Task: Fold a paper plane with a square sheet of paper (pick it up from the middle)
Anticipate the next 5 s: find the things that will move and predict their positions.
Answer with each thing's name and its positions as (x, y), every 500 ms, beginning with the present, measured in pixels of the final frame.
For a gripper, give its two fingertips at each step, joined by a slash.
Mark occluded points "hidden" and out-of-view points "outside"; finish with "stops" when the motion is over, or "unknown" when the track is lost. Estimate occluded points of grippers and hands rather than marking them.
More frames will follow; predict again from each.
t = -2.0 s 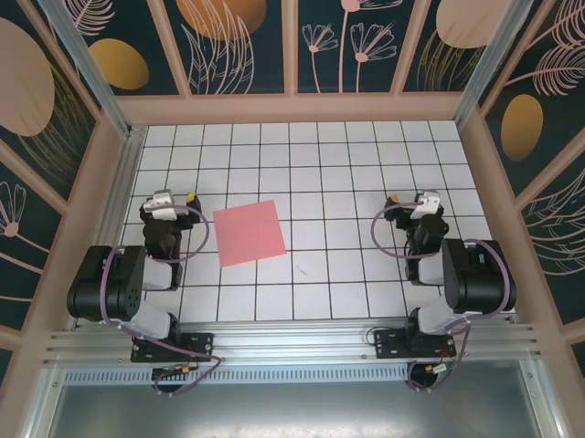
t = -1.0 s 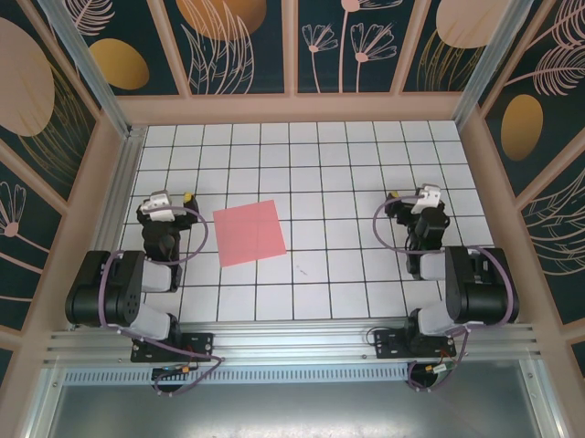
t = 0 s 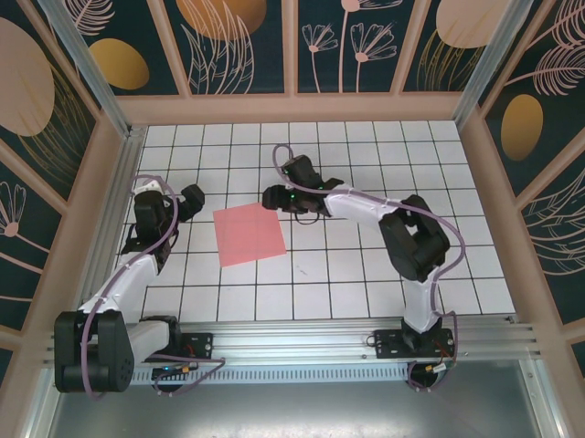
pink square sheet of paper: (250, 233) (255, 233) (267, 233) (278, 232) (284, 231) (282, 231) (281, 230) (284, 229) (287, 230) stops
robot's left gripper: (171, 205)/(195, 190) (178, 211)/(202, 196) (198, 215)/(219, 202) (248, 232)/(258, 225) (256, 233)/(258, 231) (257, 234)/(257, 234) (258, 233)/(258, 233) (261, 232)/(262, 232) stops
robot's right gripper: (268, 201)/(284, 203) (260, 222)/(273, 224) (292, 218)/(305, 218) (296, 208)/(312, 209) (282, 216)/(305, 215) (276, 222)/(302, 219) (267, 223)/(292, 223) (271, 222)/(295, 225) (282, 212)/(309, 214) (278, 220)/(307, 218) (280, 223)/(305, 219)

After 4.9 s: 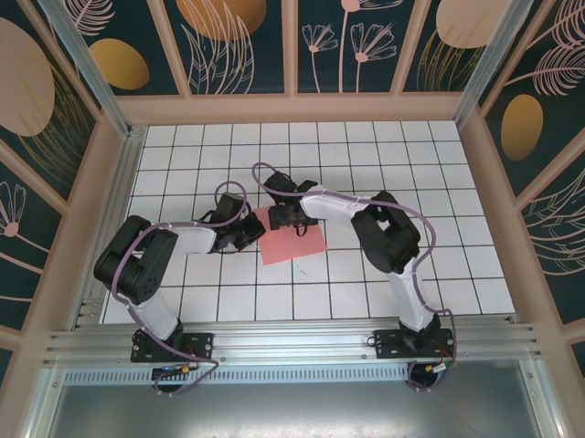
pink square sheet of paper: (290, 231) (285, 230) (282, 228) (281, 215) (281, 215) (282, 219) (285, 225) (287, 230) stops
robot's left gripper: (263, 232)/(263, 232) (264, 231)/(264, 231) (260, 227)/(263, 224) (251, 227)/(261, 216) (265, 218)/(269, 211) (270, 211)/(270, 211) (277, 215)/(277, 215) (279, 222)/(279, 222) (273, 225)/(279, 222) (263, 223)/(273, 218) (258, 227)/(267, 221)
robot's right gripper: (280, 223)/(306, 219) (275, 225)/(294, 223) (281, 223)/(287, 224) (281, 208)/(284, 211) (280, 208)/(283, 210) (280, 206)/(283, 211) (291, 215)/(306, 220) (284, 222)/(300, 223) (290, 227)/(300, 227) (291, 230)/(298, 230) (292, 231)/(299, 230)

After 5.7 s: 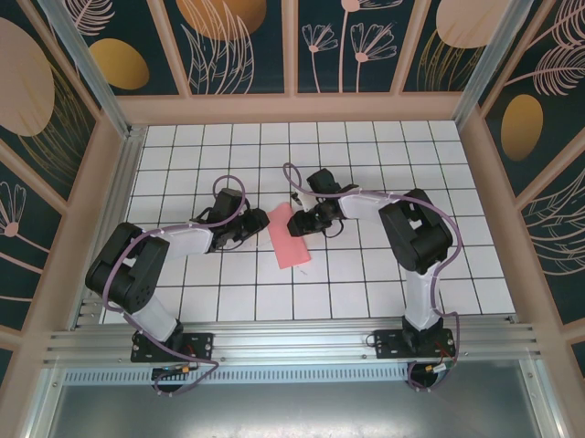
robot's left gripper: (257, 226)/(266, 221) (258, 227)/(267, 222) (260, 228)/(268, 223) (264, 227)/(271, 222) (273, 228)/(278, 225) (274, 228)/(278, 225) (274, 229)/(278, 226) stops
robot's right gripper: (291, 233)/(299, 231) (290, 233)/(299, 231) (290, 233)/(299, 231) (290, 233)/(299, 231) (290, 233)/(299, 231) (290, 233)/(299, 231) (289, 234)/(299, 231) (290, 234)/(299, 231) (293, 217)/(306, 216) (285, 225)/(288, 225) (296, 230)/(299, 230)

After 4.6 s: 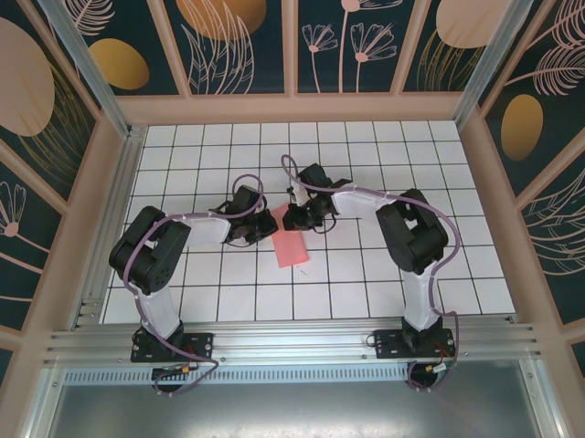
robot's left gripper: (273, 230)/(274, 229) (273, 229)/(274, 228) (273, 229)/(275, 228) (273, 229)/(275, 228) (273, 229)/(275, 228) (273, 228)/(275, 228) (273, 228)/(275, 227) (273, 227)/(276, 225) (285, 242)/(287, 241) (284, 246)/(285, 246) (284, 247)/(285, 246)
robot's right gripper: (285, 228)/(288, 228) (297, 232)/(299, 232) (294, 241)/(296, 241) (300, 249)/(303, 250) (303, 260)/(306, 260) (294, 221)/(297, 222) (293, 225)/(295, 225) (295, 226)/(297, 227) (296, 228)/(298, 229) (293, 227)/(296, 228) (293, 219)/(295, 219)

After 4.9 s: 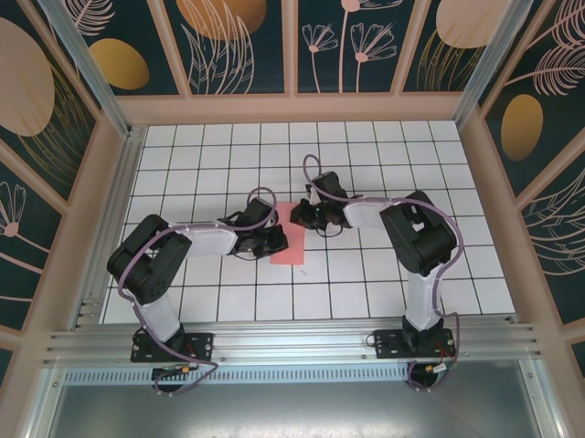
robot's left gripper: (284, 246)/(285, 246) (284, 247)/(284, 246) (284, 247)/(284, 246) (284, 246)/(284, 246) (284, 246)/(284, 246) (285, 238)/(288, 237) (301, 208)/(303, 207) (307, 210)/(308, 210) stops
robot's right gripper: (291, 220)/(293, 221) (297, 211)/(299, 212) (308, 197)/(310, 198) (302, 208)/(303, 209) (298, 236)/(298, 236) (300, 240)/(300, 240) (308, 228)/(309, 228) (318, 237)/(319, 237) (308, 237)/(308, 237) (304, 243)/(304, 243) (309, 259)/(309, 259)

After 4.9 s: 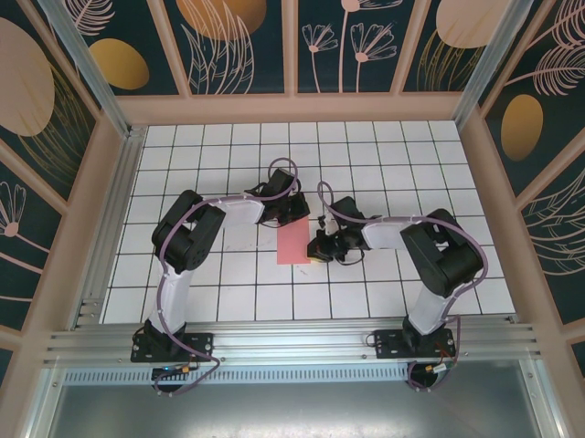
robot's left gripper: (305, 212)/(305, 212) (305, 212)/(305, 212) (305, 212)/(305, 212) (305, 212)/(305, 212) (303, 211)/(308, 209) (265, 193)/(276, 185) (259, 236)/(272, 226) (276, 252)/(289, 242) (278, 259)/(291, 249) (282, 253)/(284, 252) (278, 249)/(278, 249)
robot's right gripper: (307, 257)/(308, 257) (305, 231)/(306, 231) (306, 232)/(306, 232) (307, 255)/(308, 255) (309, 250)/(314, 251) (303, 219)/(310, 220) (304, 228)/(307, 229) stops

